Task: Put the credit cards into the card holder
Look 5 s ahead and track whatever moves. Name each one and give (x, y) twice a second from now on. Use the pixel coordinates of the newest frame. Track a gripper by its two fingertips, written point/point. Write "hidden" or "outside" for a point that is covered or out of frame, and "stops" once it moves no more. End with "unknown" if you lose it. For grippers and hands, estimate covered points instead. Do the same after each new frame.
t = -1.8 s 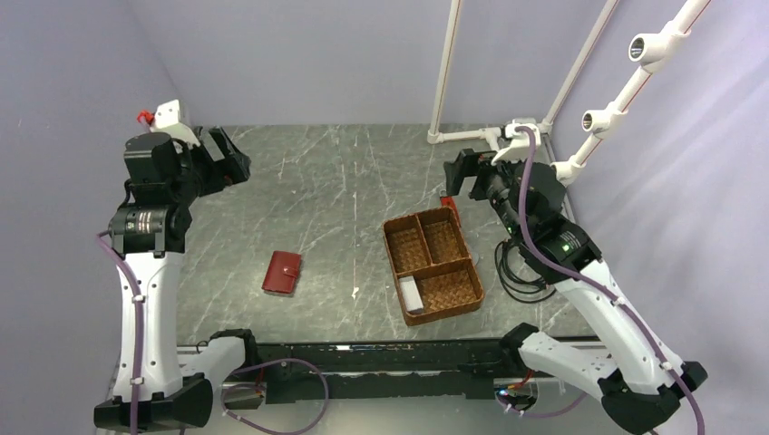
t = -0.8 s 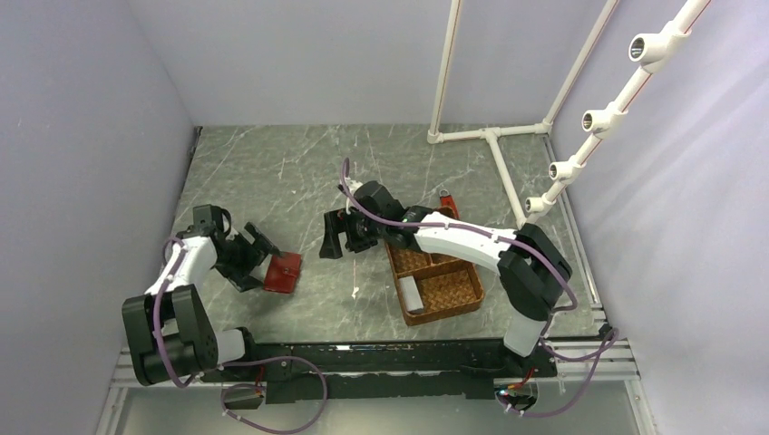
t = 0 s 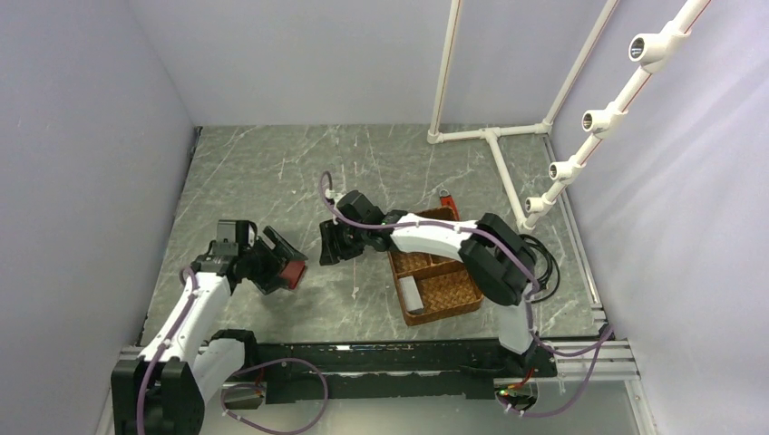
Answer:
red card holder: (286, 273) (285, 269) (282, 269) (305, 264) (306, 264) (307, 266) (308, 268) (309, 269) (314, 271) (319, 273) (321, 275)
robot's left gripper: (288, 280)/(305, 257) (265, 298)/(277, 269) (271, 288)/(277, 273) (296, 273)/(296, 272) (297, 273)/(297, 272) (296, 273)/(296, 271) (290, 278)/(303, 262) (292, 276)/(313, 261) (295, 272)/(303, 266) (297, 275)/(297, 275) (291, 281)/(298, 276)
robot's right gripper: (321, 263)/(334, 258) (297, 260)/(310, 253) (296, 267)/(302, 265) (317, 275)/(337, 262) (306, 266)/(317, 255) (322, 252)/(322, 252) (324, 256)/(324, 256) (317, 253)/(317, 253) (331, 250)/(331, 250) (354, 253)/(363, 248) (319, 264)/(328, 258)

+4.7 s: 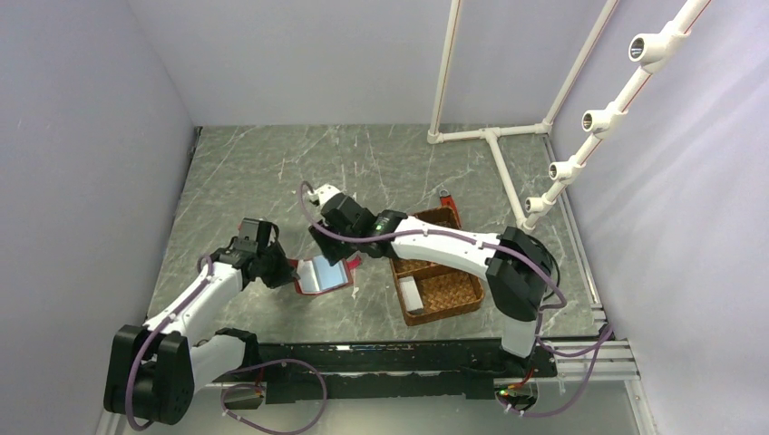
robot's left gripper: (298, 277)/(298, 277) (275, 286)/(295, 271) (276, 296)/(285, 289) (274, 264)/(291, 249) (289, 264)/(295, 259) (306, 275)/(306, 275) (299, 287)/(299, 287) stops
robot's right gripper: (327, 253)/(344, 241) (332, 270)/(338, 267) (331, 272)/(337, 269) (313, 270)/(316, 268) (301, 287)/(302, 287) (315, 271)/(319, 269) (326, 275)/(331, 273) (384, 266)/(415, 255) (399, 295)/(428, 290) (402, 292)/(419, 292) (404, 291)/(418, 290)

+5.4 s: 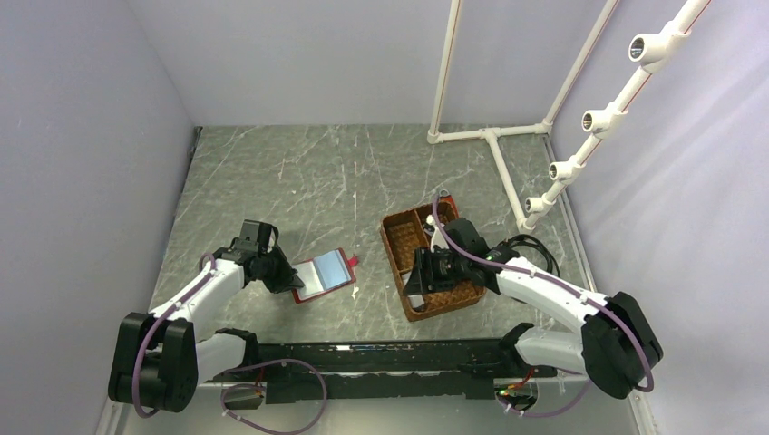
brown wicker basket: (433, 261) (434, 261) (433, 261) (433, 261) (433, 261) (432, 261) (432, 261) (431, 261) (427, 261) (416, 264) (416, 264)
orange credit card: hidden hidden hidden hidden hidden hidden hidden hidden (416, 288) (410, 277) (402, 243)
stack of credit cards: (413, 291) (415, 290) (415, 290) (414, 290) (412, 290) (412, 290) (411, 290) (410, 289) (406, 289) (390, 290) (390, 290)
robot's left gripper: (302, 284)/(302, 283) (300, 280)/(303, 278) (298, 274)/(303, 271) (297, 276)/(303, 272) (297, 276)/(304, 271) (298, 276)/(305, 271) (299, 277)/(306, 271) (299, 277)/(306, 271) (300, 275)/(307, 270) (293, 274)/(308, 263) (320, 243)/(331, 232)
robot's right gripper: (405, 291)/(419, 290) (407, 289)/(421, 288) (402, 288)/(427, 286) (414, 278)/(428, 277) (415, 287)/(420, 286) (416, 285)/(419, 285) (412, 285)/(418, 285) (408, 291)/(421, 290) (411, 287)/(415, 286) (424, 276)/(424, 276) (407, 236)/(408, 236)

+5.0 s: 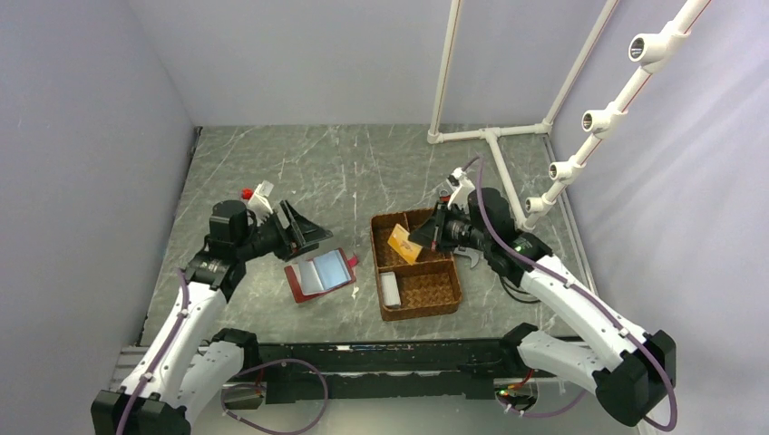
brown wicker basket: (416, 264) (416, 264) (416, 264) (416, 264) (416, 264) (439, 258) stops
orange credit card: (405, 244) (350, 226) (338, 216) (308, 219) (290, 260) (315, 268) (309, 275) (310, 278) (316, 279) stops
stack of credit cards: (390, 290) (390, 290) (390, 290) (390, 290) (392, 290) (442, 288) (449, 286) stops
robot's left gripper: (318, 243)/(330, 232) (328, 230)/(332, 221) (329, 222)/(329, 220) (299, 221)/(299, 221) (287, 259)/(287, 259) (310, 266)/(310, 266) (303, 272)/(303, 272) (307, 276)/(307, 276) (311, 277)/(311, 277) stops
robot's right gripper: (410, 237)/(410, 237) (358, 218)/(358, 218) (346, 210)/(346, 210) (322, 252)/(343, 241) (353, 302)/(368, 280) (384, 296)/(401, 280) (339, 277)/(351, 268) (340, 269)/(346, 266) (344, 268)/(348, 265) stops

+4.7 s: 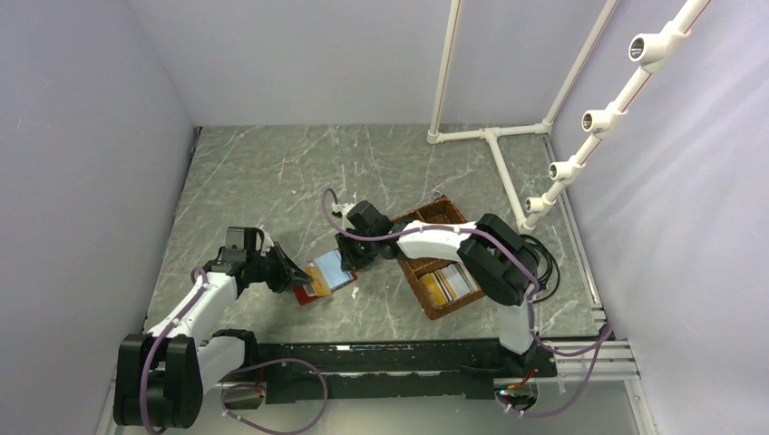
robot's right gripper: (343, 268)/(348, 266) (353, 261)/(360, 257) (351, 266)/(366, 253) (328, 269)/(343, 254) (325, 262)/(343, 247) (334, 268)/(347, 257) (342, 259)/(350, 253) stops

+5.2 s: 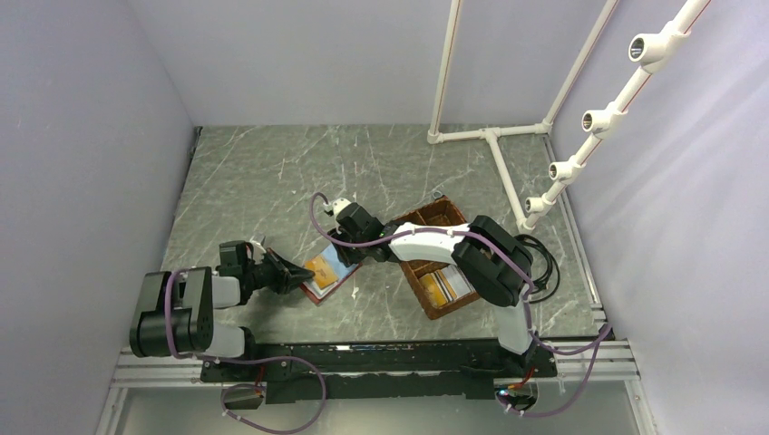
orange credit card: (321, 272) (324, 269) (326, 265) (325, 259) (334, 258) (337, 260) stops
robot's left gripper: (312, 272)/(312, 272) (317, 272)/(317, 272) (318, 265)/(318, 265) (320, 259)/(320, 259) (325, 261)/(325, 261) (325, 262)/(327, 260) (321, 260)/(322, 259) (334, 263)/(334, 263) stops
robot's right gripper: (342, 258)/(350, 252) (342, 258)/(350, 253) (339, 260)/(348, 255) (337, 263)/(347, 258) (340, 261)/(351, 257) (340, 262)/(351, 258) (346, 265)/(358, 261) (347, 264)/(359, 261) (347, 265)/(357, 263) (346, 265)/(353, 264) (339, 269)/(346, 267)

